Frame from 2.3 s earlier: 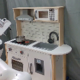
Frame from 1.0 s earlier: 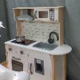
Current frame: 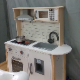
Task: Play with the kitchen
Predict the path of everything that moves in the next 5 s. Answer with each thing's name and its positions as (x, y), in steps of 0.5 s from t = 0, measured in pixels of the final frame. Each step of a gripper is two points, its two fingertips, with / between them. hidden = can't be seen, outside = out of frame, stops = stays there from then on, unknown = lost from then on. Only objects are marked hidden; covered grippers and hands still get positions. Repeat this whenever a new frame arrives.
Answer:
white robot gripper: outside outside outside (0, 36)/(2, 43) (1, 37)/(3, 43) (1, 37)/(3, 43) (1, 38)/(4, 43) (1, 39)/(4, 43) (1, 40)/(4, 44) (1, 42)/(4, 45) (1, 43)/(5, 46)

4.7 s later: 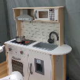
white robot gripper: (1, 42)/(5, 45) (1, 43)/(5, 47) (1, 45)/(6, 48) (2, 46)/(7, 49) (3, 46)/(9, 48) (5, 46)/(11, 48) (7, 47)/(14, 48) (11, 48)/(18, 49) (16, 50)/(22, 51) (19, 51)/(24, 52) (19, 51)/(23, 52)

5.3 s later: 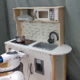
white robot gripper: (20, 51)/(23, 52) (20, 51)/(23, 52) (20, 51)/(23, 53) (21, 50)/(23, 53) (21, 50)/(23, 53) (21, 50)/(23, 54) (21, 50)/(23, 54) (20, 49)/(22, 55) (18, 49)/(20, 56) (15, 48)/(18, 56) (12, 47)/(16, 55)

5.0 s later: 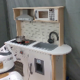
white robot gripper: (12, 47)/(16, 55) (10, 47)/(15, 53) (8, 46)/(14, 51) (7, 45)/(13, 50) (7, 44)/(13, 48) (7, 41)/(13, 46) (7, 37)/(12, 42) (6, 33)/(11, 39) (6, 29)/(11, 36) (6, 26)/(11, 34) (6, 25)/(10, 33)

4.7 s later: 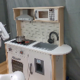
white robot gripper: (6, 25)/(11, 33) (6, 24)/(10, 32) (8, 25)/(10, 34) (11, 27)/(11, 35) (14, 27)/(13, 35) (15, 27)/(13, 35) (15, 28)/(12, 35) (16, 30)/(13, 37) (18, 32)/(13, 38) (19, 34)/(13, 39) (19, 34)/(13, 39)

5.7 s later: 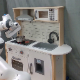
small steel pot: (20, 39) (20, 39) (20, 39) (20, 39) (20, 39) (19, 39) (16, 39) (12, 38) (11, 38) stops
white robot gripper: (19, 34)/(14, 39) (19, 35)/(14, 39) (20, 36)/(15, 40) (20, 38)/(16, 41) (20, 38)/(17, 41) (18, 39)/(16, 40) (14, 38)/(13, 40) (11, 38)/(9, 39) (10, 38)/(8, 39) stops

